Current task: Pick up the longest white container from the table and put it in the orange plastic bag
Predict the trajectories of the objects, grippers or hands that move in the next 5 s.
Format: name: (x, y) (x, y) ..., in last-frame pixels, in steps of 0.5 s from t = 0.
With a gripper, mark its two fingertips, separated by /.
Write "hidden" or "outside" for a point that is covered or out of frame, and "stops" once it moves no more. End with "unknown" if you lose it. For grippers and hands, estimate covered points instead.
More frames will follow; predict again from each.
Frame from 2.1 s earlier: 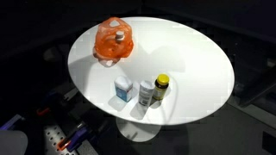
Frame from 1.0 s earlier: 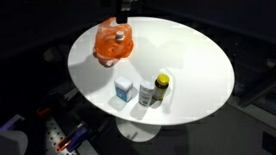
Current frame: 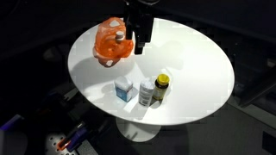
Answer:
tall white container: (146, 93) (146, 93) (146, 93) (146, 93) (146, 93) (146, 93) (147, 91) (148, 75) (147, 46) (137, 26) (123, 23)
gripper: (137, 54)/(129, 41) (143, 70)/(137, 55) (148, 81)/(145, 65) (148, 89)/(147, 73) (146, 93)/(146, 77) (145, 97)/(146, 83) (145, 93)/(146, 87) (147, 75)/(147, 70) (148, 42)/(146, 38) (138, 22)/(134, 20) (122, 19)/(118, 17)

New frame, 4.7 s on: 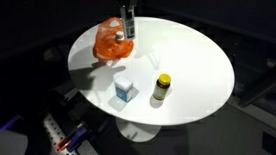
tall white container: (128, 23) (119, 24) (119, 25) (115, 26) (110, 28) (111, 30) (111, 31) (113, 30) (116, 31) (118, 33) (120, 35)
orange plastic bag: (113, 40) (113, 40) (113, 40) (113, 40) (113, 40) (114, 39) (115, 39) (117, 38) (119, 38) (121, 38) (122, 38)
small white bottle with round cap: (120, 40) (120, 40) (120, 40) (120, 40) (120, 40) (120, 40) (121, 40) (122, 39) (124, 39) (126, 39) (127, 39)
gripper: (129, 20)/(125, 18) (121, 19)/(116, 18) (121, 21)/(116, 19) (115, 20)/(110, 19) (110, 22)/(105, 21) (113, 27)/(108, 26) (113, 28)/(107, 27) (115, 25)/(109, 25) (118, 27)/(112, 26) (121, 29)/(116, 29) (123, 31)/(117, 30)

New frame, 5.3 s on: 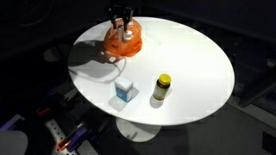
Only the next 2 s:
gripper: (125, 31)/(116, 29) (127, 27)/(112, 25) (122, 24)/(106, 22) (116, 25)/(101, 22) (112, 27)/(97, 22)

